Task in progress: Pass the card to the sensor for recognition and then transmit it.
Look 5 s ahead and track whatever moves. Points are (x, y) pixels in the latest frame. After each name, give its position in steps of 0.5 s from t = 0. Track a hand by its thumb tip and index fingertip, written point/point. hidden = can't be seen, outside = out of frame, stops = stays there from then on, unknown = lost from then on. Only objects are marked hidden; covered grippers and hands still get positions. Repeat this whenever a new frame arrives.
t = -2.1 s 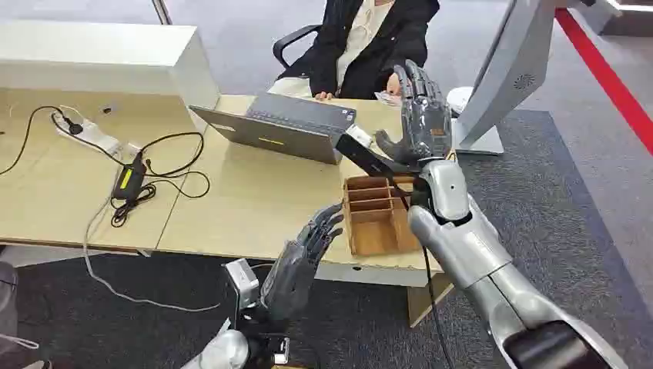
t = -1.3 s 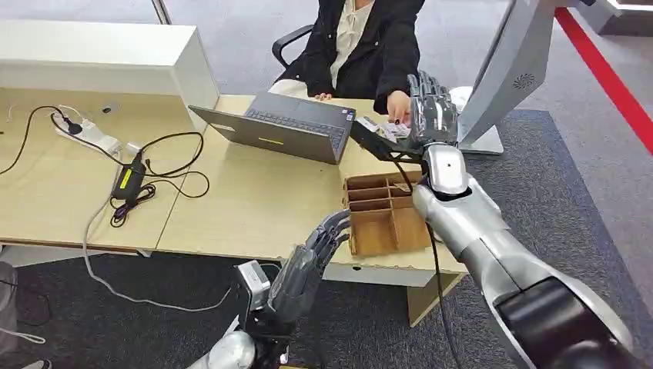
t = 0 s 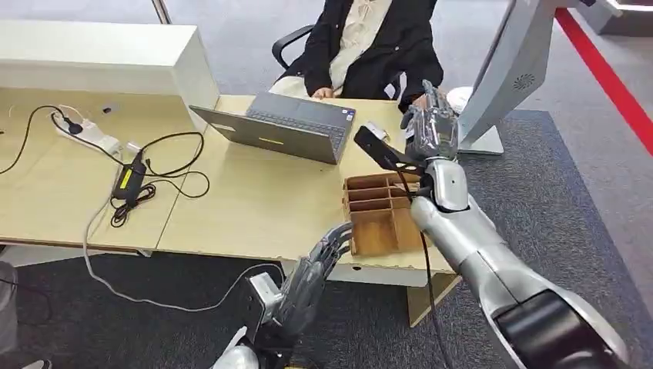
white printed card: (414, 134) (467, 153) (479, 175) (474, 197) (462, 214) (460, 219) (457, 216) (449, 199) (460, 168) (433, 125) (422, 120)
left robot hand: (320, 245)/(352, 223) (309, 252)/(342, 230) (307, 252)/(339, 230) (305, 252)/(337, 231) (305, 253)/(336, 232) (308, 255)/(340, 233) (310, 258)/(342, 236) (306, 258)/(338, 236) (306, 261)/(337, 240) (314, 251)/(348, 230) (321, 248)/(355, 227)
right robot hand: (407, 137)/(404, 118) (460, 156)/(463, 140) (472, 179)/(475, 164) (468, 201)/(473, 189) (456, 220)/(463, 209) (454, 224)/(460, 214) (450, 221)/(455, 209) (443, 203)/(445, 187) (453, 173)/(455, 156) (431, 137)/(426, 115) (419, 132)/(417, 112)
human hand on the right: (411, 108)/(417, 113) (399, 132)/(400, 139) (399, 132)/(398, 140) (399, 133)/(396, 141) (399, 133)/(396, 141) (398, 133)/(396, 141) (398, 133)/(396, 141) (398, 133)/(396, 141) (398, 133)/(396, 141) (399, 121)/(403, 130) (403, 104)/(414, 118)
bystander's hand: outside outside outside outside outside outside outside outside outside (17, 252)/(10, 273) (39, 260)/(30, 280)

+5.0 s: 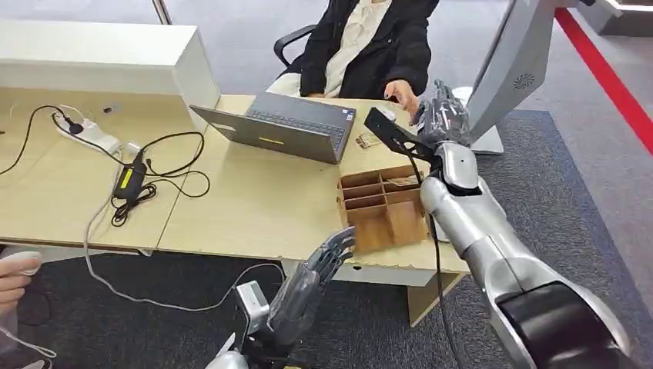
white printed card: (422, 120) (431, 130) (411, 117) (390, 112) (374, 132) (374, 134) stops
left robot hand: (321, 248)/(355, 227) (326, 253)/(361, 233) (331, 255)/(366, 236) (333, 256)/(367, 237) (324, 257)/(357, 237) (316, 258)/(348, 237) (310, 259)/(343, 237) (309, 260)/(341, 238) (308, 262)/(339, 241) (307, 264)/(339, 243) (307, 268)/(339, 247)
right robot hand: (419, 132)/(417, 112) (428, 142)/(430, 124) (433, 144)/(439, 109) (432, 147)/(440, 96) (405, 163)/(410, 108) (388, 184)/(389, 133) (379, 190)/(374, 140) (378, 195)/(374, 147) (388, 194)/(386, 148) (403, 188)/(402, 143) (418, 185)/(419, 141)
human hand on the right: (403, 104)/(414, 118) (418, 121)/(424, 135) (409, 115)/(412, 125) (395, 112)/(396, 120) (381, 130)/(385, 142) (391, 152)/(401, 166) (390, 147)/(402, 161) (376, 129)/(388, 143) (368, 125)/(378, 137) (367, 130)/(372, 140) (364, 129)/(369, 140)

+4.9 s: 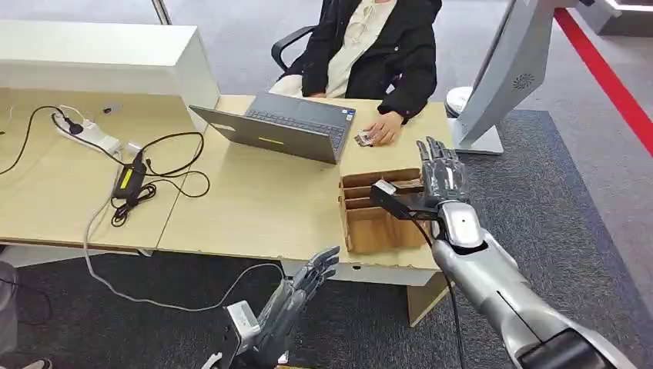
wooden desk organizer: (385, 211) (385, 211) (385, 211) (385, 211) (386, 213) (392, 220) stops
beige paper ticket: (408, 184) (408, 184) (408, 184) (408, 184) (408, 185) (409, 183) (412, 162) (419, 119) (423, 107) (430, 103) (433, 106)
left robot hand: (307, 268)/(340, 247) (306, 268)/(338, 248) (304, 267)/(335, 246) (303, 266)/(333, 244) (301, 265)/(332, 244) (301, 265)/(332, 244) (302, 263)/(334, 241) (304, 255)/(337, 233) (315, 253)/(349, 234) (329, 255)/(364, 236) (337, 255)/(372, 237)
right robot hand: (417, 186)/(418, 141) (419, 184)/(419, 143) (411, 185)/(410, 143) (404, 185)/(402, 148) (404, 185)/(403, 169) (405, 184)/(402, 168) (410, 164)/(406, 147) (419, 118)/(414, 101) (423, 108)/(419, 93) (431, 106)/(429, 90) (434, 111)/(433, 94)
human hand on the right: (364, 129)/(369, 140) (365, 129)/(369, 140) (365, 129)/(370, 140) (365, 129)/(370, 140) (365, 129)/(369, 140) (365, 129)/(369, 140) (365, 129)/(370, 139) (372, 122)/(377, 133) (391, 110)/(396, 119) (413, 103)/(423, 107) (424, 107)/(434, 107)

